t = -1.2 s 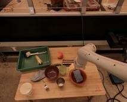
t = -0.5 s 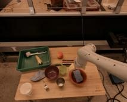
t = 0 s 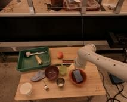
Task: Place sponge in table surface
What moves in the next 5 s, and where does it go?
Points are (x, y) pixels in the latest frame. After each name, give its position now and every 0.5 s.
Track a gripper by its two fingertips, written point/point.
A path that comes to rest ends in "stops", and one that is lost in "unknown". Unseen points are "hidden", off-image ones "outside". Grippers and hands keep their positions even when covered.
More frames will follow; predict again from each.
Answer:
blue sponge: (78, 76) (78, 76) (78, 76) (78, 76) (78, 76) (78, 77) (78, 77) (79, 77) (78, 77) (85, 68) (94, 58)
orange bowl: (78, 77) (78, 77) (78, 77) (78, 77) (78, 77) (77, 77) (78, 77) (78, 77) (78, 77) (80, 77) (82, 77)
robot's right gripper: (82, 69)/(69, 71) (82, 69)/(69, 71) (82, 69)/(69, 71) (81, 72)/(68, 74) (79, 72)/(70, 74) (80, 72)/(71, 74) (81, 72)/(72, 74) (81, 72)/(73, 73) (80, 72)/(74, 73) (86, 67)/(80, 68) (96, 56)/(90, 56)

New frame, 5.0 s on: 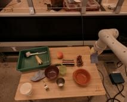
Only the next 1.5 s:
blue sponge: (94, 58) (91, 57) (88, 59) (89, 61)
robot's right gripper: (96, 56)/(90, 56) (94, 53)/(88, 53) (92, 56)/(83, 57) (94, 57)/(83, 57)

